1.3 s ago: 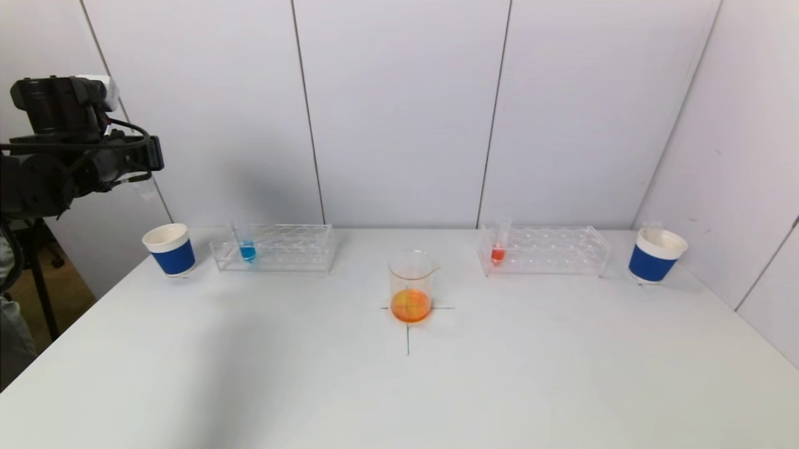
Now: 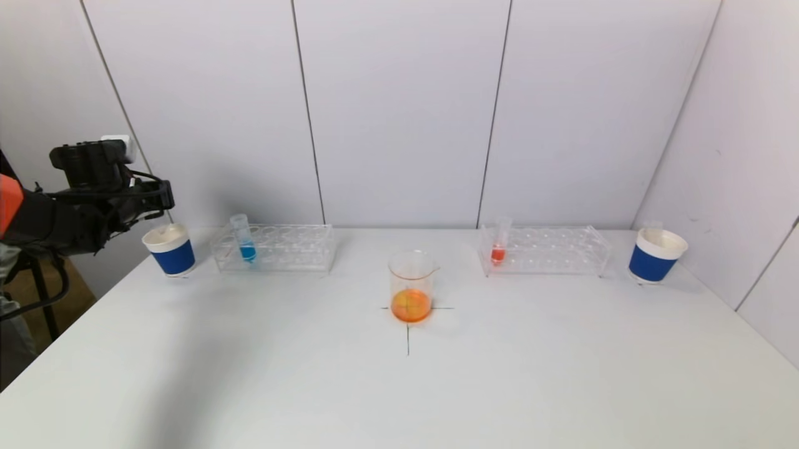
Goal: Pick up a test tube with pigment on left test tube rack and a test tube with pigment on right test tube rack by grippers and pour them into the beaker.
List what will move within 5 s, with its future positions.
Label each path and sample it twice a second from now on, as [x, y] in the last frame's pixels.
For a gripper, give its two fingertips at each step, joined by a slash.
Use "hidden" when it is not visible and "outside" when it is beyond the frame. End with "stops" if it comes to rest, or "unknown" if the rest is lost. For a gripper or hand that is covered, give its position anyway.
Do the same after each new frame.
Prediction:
clear empty test tube: [157, 210] [163, 225] [163, 232] [162, 234] [162, 235] [168, 240] [173, 243] stops
robot's left gripper: [143, 182]/[156, 181] [148, 195]/[160, 194] [148, 205]/[160, 204] [146, 205]/[158, 204] [147, 205]/[159, 203] [142, 205]/[166, 203] [127, 205]/[179, 200] [129, 192]/[182, 187] [153, 166]/[210, 165] [114, 173]/[184, 172] [49, 231]/[134, 228]

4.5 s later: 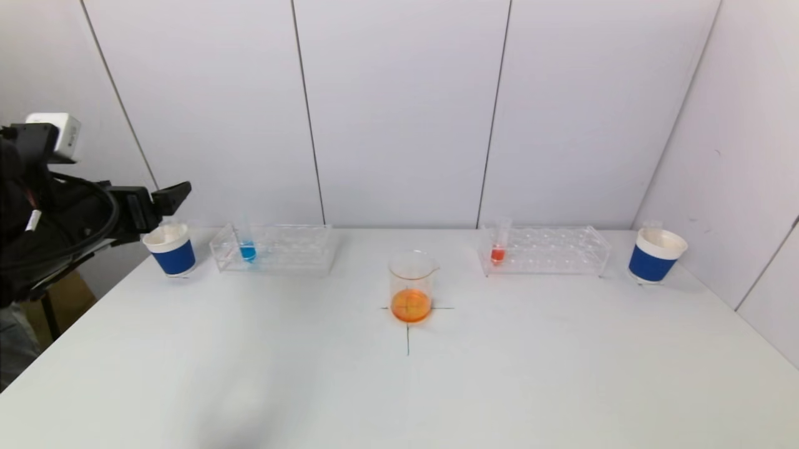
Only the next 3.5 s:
robot's left gripper: [110, 176]/[181, 175] [44, 235]/[130, 232] outside/[71, 329] outside/[40, 447] outside outside outside outside

